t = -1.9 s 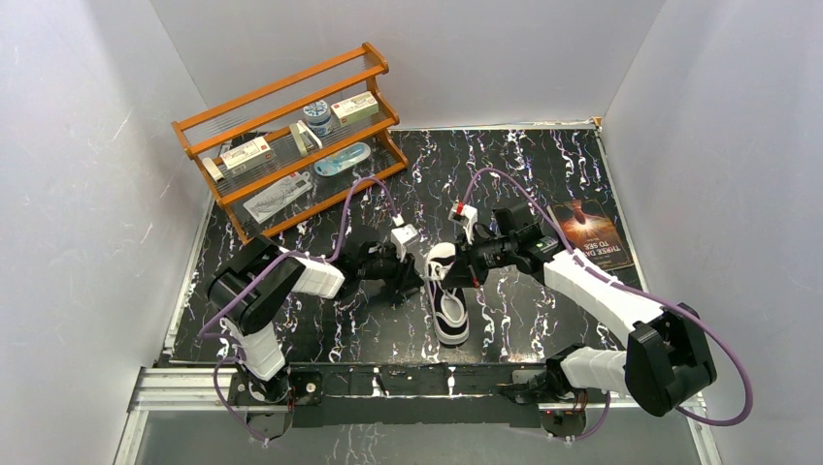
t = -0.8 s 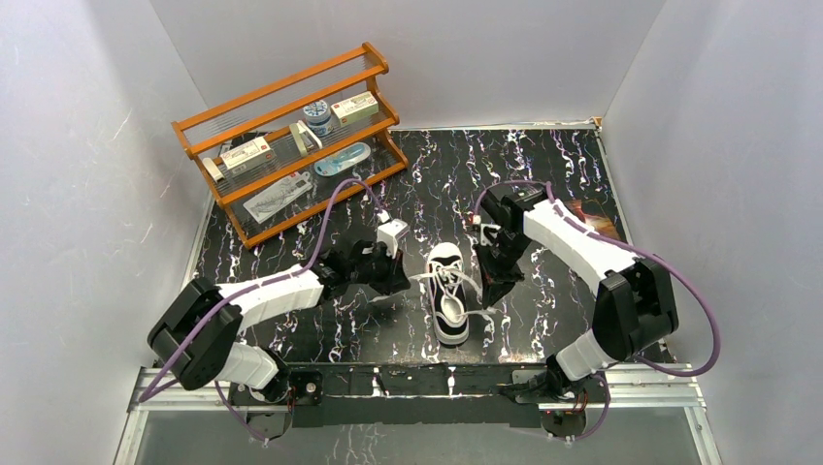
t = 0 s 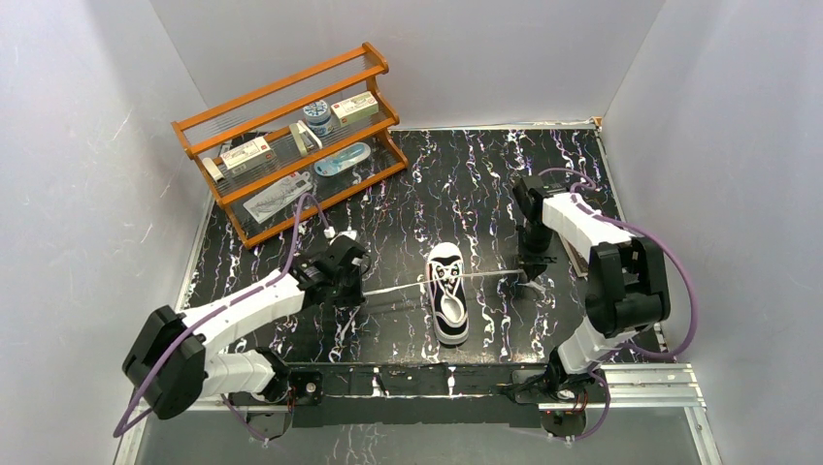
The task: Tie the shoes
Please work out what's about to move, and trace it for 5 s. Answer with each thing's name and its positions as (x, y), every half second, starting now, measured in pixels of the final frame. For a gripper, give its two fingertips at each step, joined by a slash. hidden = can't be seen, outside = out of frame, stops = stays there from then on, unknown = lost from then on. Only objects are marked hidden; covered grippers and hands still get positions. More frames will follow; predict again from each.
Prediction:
robot's left gripper: (360, 300)/(361, 300) (343, 308)/(344, 308) (338, 299)/(365, 296) (394, 279)/(408, 295) (413, 278)/(419, 287) (423, 262)/(424, 263) (435, 270)/(435, 271) (415, 280)/(416, 281) (401, 302)/(402, 302) (418, 290)/(419, 291) (440, 275)/(440, 276)
robot's right gripper: (531, 279)/(531, 279) (539, 293)/(539, 293) (515, 279)/(515, 279) (509, 278)/(509, 278) (507, 279)/(507, 279) (493, 249)/(493, 249) (442, 213)/(442, 213) (493, 217)/(493, 217) (538, 295)/(538, 295) (519, 254)/(519, 254) (431, 216)/(431, 216)

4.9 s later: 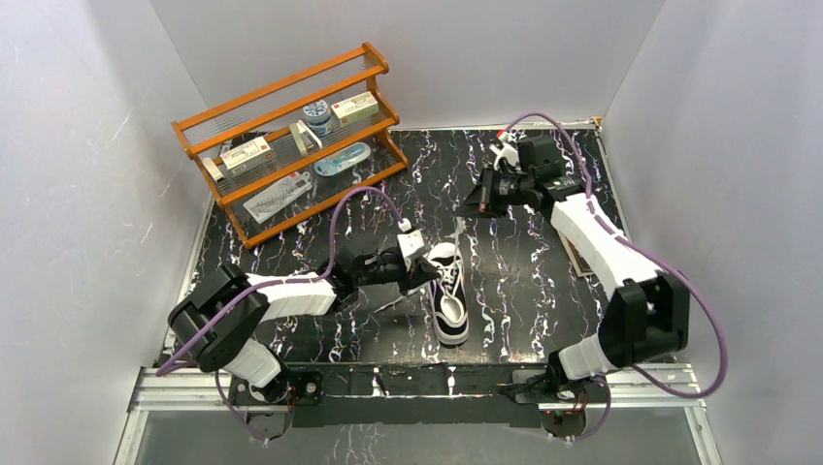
white shoelace: (438, 270) (437, 274) (436, 279) (436, 281) (432, 285) stops
robot's left gripper: (441, 273)/(442, 274) (445, 274)/(445, 276) (441, 289)/(442, 290) (443, 287)/(444, 288) (442, 284)/(442, 285) (439, 270)/(439, 271) stops
robot's right gripper: (456, 213)/(456, 213) (404, 245)/(404, 245) (406, 290)/(407, 290) (404, 279)/(424, 285) (440, 259)/(468, 256) (435, 319)/(439, 284) (421, 317)/(418, 298) (417, 311)/(415, 294) (413, 314)/(410, 300) (410, 312)/(410, 312) (408, 314)/(408, 314)

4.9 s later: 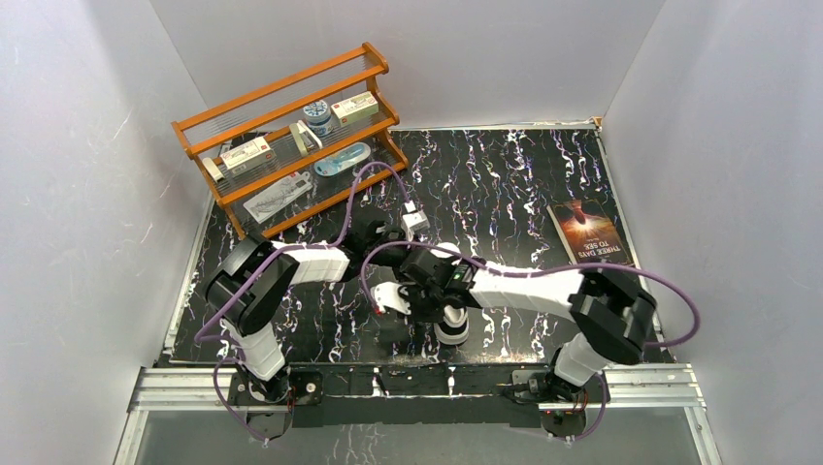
white shoelace: (430, 288) (433, 291) (436, 288) (439, 289) (445, 290) stops
robot's right gripper: (416, 319)/(416, 319) (420, 308)/(420, 308) (421, 305)/(421, 305) (411, 285)/(411, 285) (479, 291)/(479, 291) (476, 277)/(489, 272) (453, 301)/(457, 281) (459, 301)/(461, 290) (455, 291)/(455, 289) (457, 287)/(457, 287) (464, 287)/(464, 287)

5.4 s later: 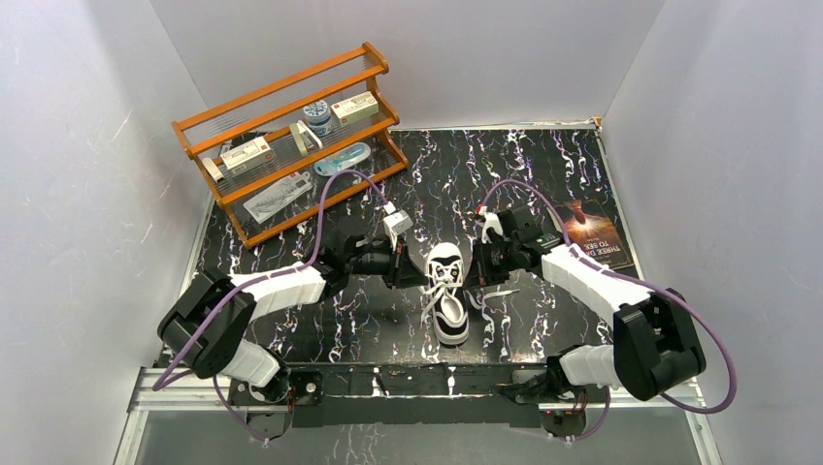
robot's left gripper: (429, 280)/(429, 281) (422, 290)/(423, 291) (409, 284)/(416, 289) (433, 263)/(439, 268) (442, 274)/(445, 277) (444, 279)/(445, 279) (446, 273)/(447, 273) (445, 278)/(445, 278) (445, 278)/(445, 278) (448, 277)/(449, 278) (439, 272)/(444, 276)
robot's right gripper: (464, 286)/(464, 286) (460, 290)/(460, 290) (459, 289)/(459, 289) (457, 290)/(457, 290) (456, 289)/(456, 289) (455, 289)/(455, 289) (451, 285)/(451, 285) (448, 286)/(448, 286) (445, 277)/(445, 277) stops

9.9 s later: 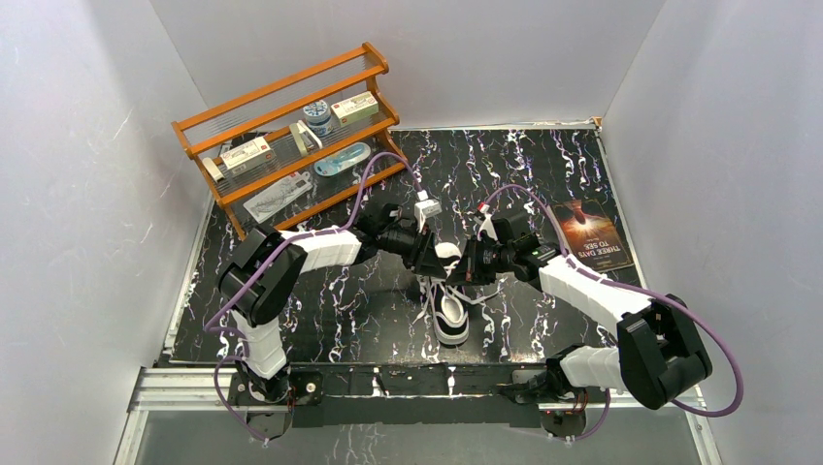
robot's left gripper: (444, 272)/(448, 276) (442, 270)/(445, 273) (442, 276)/(444, 277) (443, 275)/(443, 275) (447, 277)/(447, 277) (450, 282)/(450, 283) (448, 292)/(449, 292) stops

